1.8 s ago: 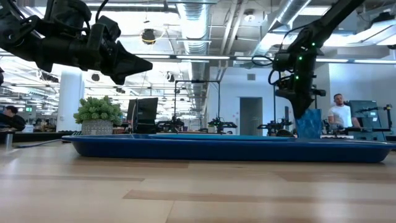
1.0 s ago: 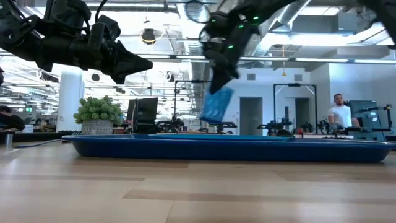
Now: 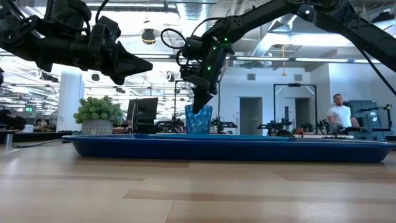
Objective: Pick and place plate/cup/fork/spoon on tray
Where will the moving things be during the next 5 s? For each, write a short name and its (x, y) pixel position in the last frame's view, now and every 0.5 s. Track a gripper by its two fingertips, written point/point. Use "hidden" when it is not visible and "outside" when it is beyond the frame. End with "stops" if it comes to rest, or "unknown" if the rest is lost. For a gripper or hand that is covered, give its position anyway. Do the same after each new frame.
blue textured cup: (199, 121) (197, 121) (197, 121) (197, 121) (197, 121) (196, 121) (193, 121) (185, 107) (167, 100) (152, 110) (150, 116)
robot's left gripper: (152, 67)/(152, 67) (152, 69)/(152, 69) (153, 71)/(153, 71) (175, 75)/(175, 75) (193, 88)/(193, 88) (196, 98)/(196, 100) (195, 111)/(194, 114) (190, 103)/(190, 104) (167, 82)/(167, 82) (156, 99)/(156, 99) (153, 106)/(153, 106)
robot's right gripper: (194, 113)/(196, 113) (201, 87)/(203, 88) (214, 81)/(214, 81) (237, 84)/(237, 84) (243, 93)/(243, 94) stops

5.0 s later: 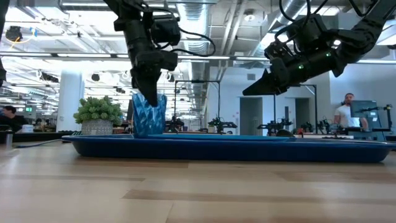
teal plate: (220, 138) (220, 138) (220, 138) (220, 138) (220, 138) (220, 138) (220, 138) (217, 138) (211, 138) stops
robot's left gripper: (153, 106)/(153, 106) (156, 106)/(157, 106) (162, 99)/(163, 97) (163, 69)/(163, 66) (152, 64)/(152, 64) (140, 62)/(140, 62) (140, 63)/(140, 63) (141, 68)/(141, 68) stops
robot's right gripper: (243, 93)/(243, 93) (243, 93)/(243, 93) (243, 93)/(243, 93) (243, 94)/(243, 94) (244, 100)/(244, 100) (285, 113)/(285, 113) (303, 131)/(303, 131) (287, 142)/(287, 142) (287, 139)/(286, 139) (334, 103)/(334, 103) outside

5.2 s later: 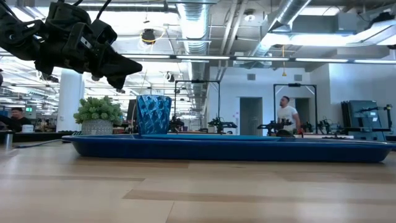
metal spoon: hidden hidden (376, 103) (370, 118) (361, 144) (354, 160) (353, 164) (353, 164) (344, 156) (301, 115) (258, 73)
robot's right gripper: outside outside outside (321, 97)/(321, 97) outside outside outside outside outside outside (321, 58)/(321, 59)

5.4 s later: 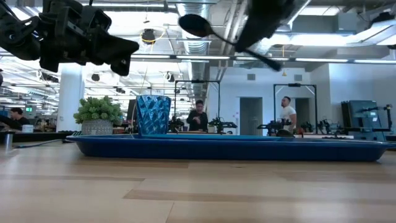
metal spoon: (224, 40) (194, 26) (178, 20) (177, 17) (177, 19) (177, 18) (182, 30) (191, 55) (195, 56) (197, 59) (234, 68)
robot's left gripper: (138, 46)/(138, 46) (147, 33)/(146, 33) (171, 25)/(166, 16) (176, 7)/outside outside outside (181, 28)/(181, 28) (183, 41)/(183, 41) (184, 40)/(184, 40) (183, 44)/(184, 43) (175, 46)/(178, 40)
robot's right gripper: (239, 49)/(239, 49) (191, 27)/(191, 27) (176, 20)/(176, 21) (176, 15)/(176, 15) (177, 18)/(177, 19) (178, 18)/(176, 23) (203, 50)/(206, 62) (197, 45)/(206, 50) (185, 56)/(193, 57) (192, 58)/(192, 58) (214, 56)/(215, 56)

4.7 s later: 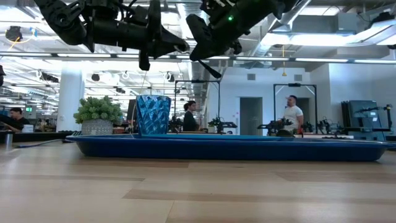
metal spoon: (198, 60) (251, 72) (302, 124) (312, 136) (314, 139) stops
robot's left gripper: (183, 46)/(184, 43) (168, 47)/(170, 41) (155, 49)/(155, 46) (153, 53)/(153, 52) (153, 54)/(153, 53) (153, 54)/(153, 53) (153, 54)/(153, 53) (153, 54)/(153, 53) (153, 54)/(153, 53) (153, 55)/(153, 54) (151, 58)/(151, 58)
robot's right gripper: (192, 59)/(193, 59) (239, 69)/(240, 69) (296, 122)/(297, 122) (306, 136)/(308, 137) (307, 139)/(309, 139) (308, 139)/(310, 140) (309, 144)/(311, 144) (308, 145)/(313, 146) (310, 145)/(316, 146) (298, 132)/(302, 132) (244, 103)/(244, 103)

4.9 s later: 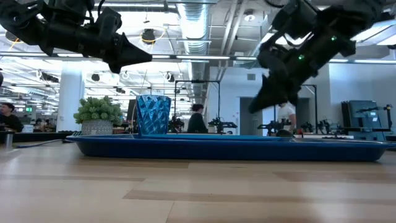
metal fork: (48, 143) (48, 143) (48, 143) (48, 143) (48, 143) (49, 142) (51, 138) (51, 140) (51, 141) (53, 138) (64, 126)
robot's left gripper: (152, 58)/(152, 58) (126, 73)/(126, 73) (60, 100)/(61, 100) (56, 115)/(64, 116) (57, 124)/(64, 125) (50, 143)/(57, 144) (65, 130)/(65, 130) (66, 125)/(67, 124) (60, 139)/(65, 140) (62, 139)/(63, 139) (80, 118)/(80, 118)
robot's right gripper: (250, 111)/(250, 111) (242, 85)/(242, 85) (243, 88)/(243, 88) (242, 87)/(242, 87) stops

